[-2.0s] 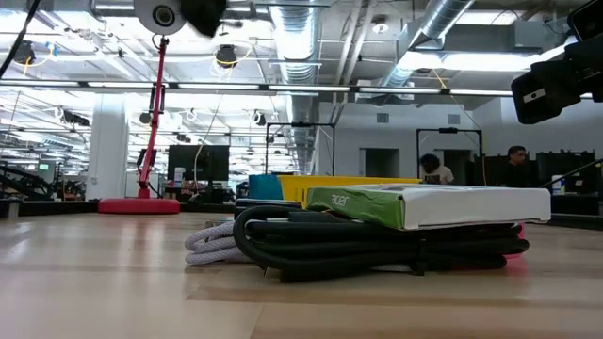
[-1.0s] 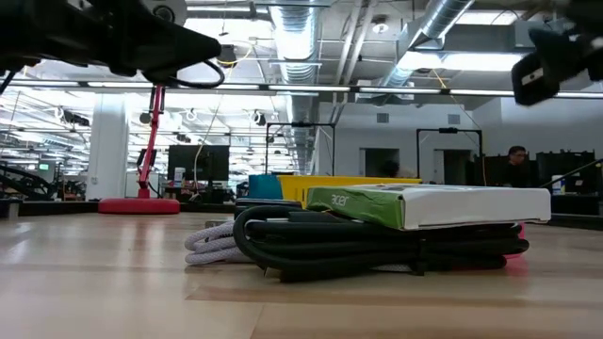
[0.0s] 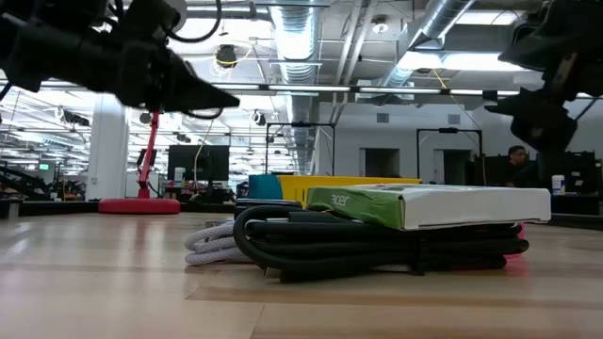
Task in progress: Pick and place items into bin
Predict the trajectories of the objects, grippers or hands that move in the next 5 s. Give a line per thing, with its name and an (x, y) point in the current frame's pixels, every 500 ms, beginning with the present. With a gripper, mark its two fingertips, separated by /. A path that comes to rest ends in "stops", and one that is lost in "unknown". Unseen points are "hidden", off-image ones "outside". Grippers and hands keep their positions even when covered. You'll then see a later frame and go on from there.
robot's left gripper: (240, 105)/(240, 105) (240, 97)/(239, 96) (233, 69)/(231, 67) (231, 69)/(228, 67) stops
robot's right gripper: (501, 63)/(488, 108) (497, 107)/(496, 153) (467, 117)/(467, 166) (437, 135)/(442, 185) (420, 153)/(427, 199) (411, 157)/(422, 202) (409, 160)/(422, 204) (409, 158)/(422, 203) (408, 175)/(422, 222) (399, 184)/(413, 232) (397, 189)/(407, 223)

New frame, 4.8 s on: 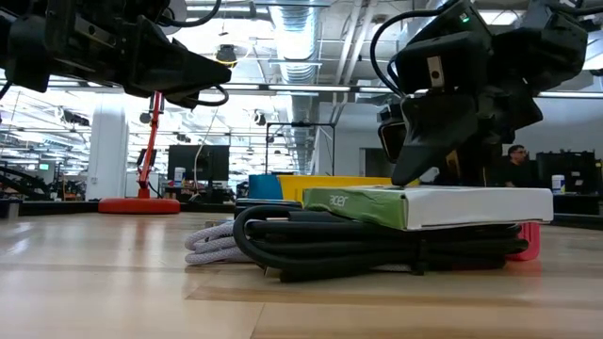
white and green Acer box: (428, 205) (424, 204) (415, 186) (408, 173) (419, 180) (425, 148) (393, 131) (357, 122) (333, 154) (322, 183) (334, 187)
robot's left gripper: (230, 72)/(227, 71) (230, 73)/(227, 71) (229, 77)/(226, 75) (228, 81)/(225, 80) (228, 81)/(225, 80) (227, 83)/(225, 82) (227, 83)/(225, 81) (227, 83)/(225, 81) (227, 83)/(225, 81) (227, 84)/(224, 83) (226, 90)/(223, 89)
robot's right gripper: (397, 186)/(410, 228) (397, 185)/(403, 210) (383, 157)/(386, 174) (377, 146)/(380, 162) (388, 155)/(391, 171) (403, 126)/(405, 137) (386, 105)/(388, 112) (356, 95)/(357, 100) (355, 95)/(357, 104) (356, 86)/(357, 102) (382, 74)/(380, 93)

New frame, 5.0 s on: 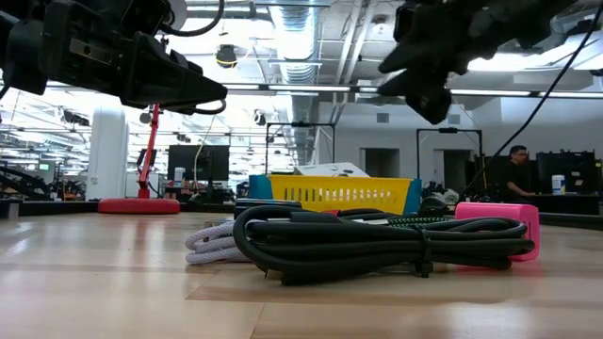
pink charger block: (497, 232) (497, 232) (497, 232) (497, 232) (491, 231) (491, 229) (448, 166) (384, 98) (364, 110) (346, 132) (332, 153)
robot's left gripper: (226, 90)/(223, 89) (226, 91)/(223, 89) (226, 91)/(223, 90) (226, 91)/(223, 90) (223, 101)/(220, 99) (222, 105)/(219, 103) stops
robot's right gripper: (382, 74)/(380, 93) (451, 116)/(451, 137) (475, 153)/(482, 178) (464, 167)/(477, 202) (498, 240)/(508, 256) (495, 241)/(500, 249) (448, 169)/(456, 184) (375, 100)/(384, 114) (348, 109)/(357, 119) (339, 133)/(347, 142) (318, 156)/(327, 164)

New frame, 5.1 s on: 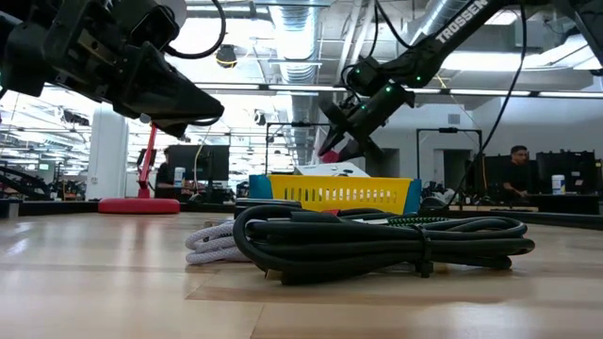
robot's left gripper: (223, 109)/(221, 107) (223, 108)/(221, 105) (223, 108)/(221, 106) (223, 110)/(221, 107) (221, 114)/(219, 111) (225, 116)/(223, 113) (223, 127)/(222, 125) (225, 124)/(224, 120) (258, 78)/(258, 74) (252, 69)/(251, 63) (256, 89)/(251, 65)
robot's right gripper: (319, 158)/(328, 166) (323, 164)/(336, 174) (332, 144)/(343, 154) (400, 86)/(408, 92) (436, 82)/(440, 94) (450, 81)/(444, 100) (460, 95)/(453, 109) (463, 110)/(456, 120) (438, 118)/(436, 125) (422, 119)/(424, 126) (427, 125)/(427, 131)

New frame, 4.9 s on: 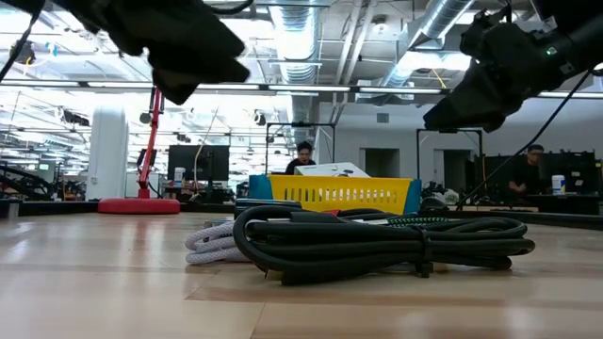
black charger block: (269, 222) (269, 222) (269, 222) (269, 222) (269, 222) (268, 222) (267, 223) (266, 224) (266, 224) (266, 219) (273, 158)
robot's left gripper: (251, 75)/(246, 53) (280, 122)/(272, 95) (288, 115)/(287, 88) (290, 169)/(288, 149) (283, 194)/(278, 177) (281, 196)/(275, 179) (279, 199)/(274, 186) (283, 238)/(277, 232) (282, 239)/(275, 233) (278, 238)/(272, 234) (289, 186)/(281, 179)

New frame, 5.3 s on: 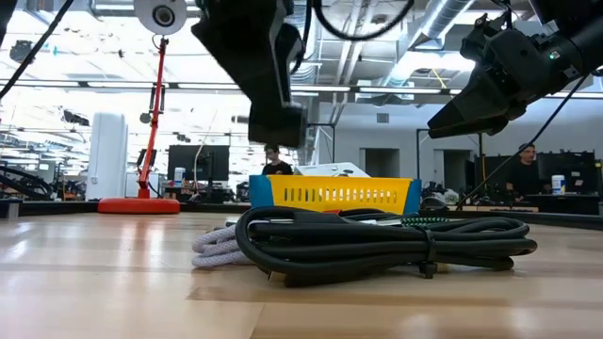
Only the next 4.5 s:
black charger block: (277, 125) (292, 101) (307, 120) (316, 136) (316, 148) (318, 149) (321, 147) hidden hidden hidden
robot's left gripper: (290, 129)/(282, 127) (309, 96)/(304, 100) (314, 119)/(313, 123) (317, 134)/(316, 138) (316, 151)/(315, 156) (323, 146)/(321, 151) (325, 144)/(324, 149) (327, 141)/(325, 147) (328, 139)/(326, 147) (298, 146)/(293, 153)
robot's right gripper: (429, 128)/(429, 136) (429, 128)/(429, 136) (429, 128)/(429, 136) (426, 130)/(427, 137) (421, 137)/(424, 142) (421, 136)/(424, 142) (420, 136)/(424, 142) (420, 136)/(424, 142) (420, 136)/(424, 142) (424, 121)/(421, 128)

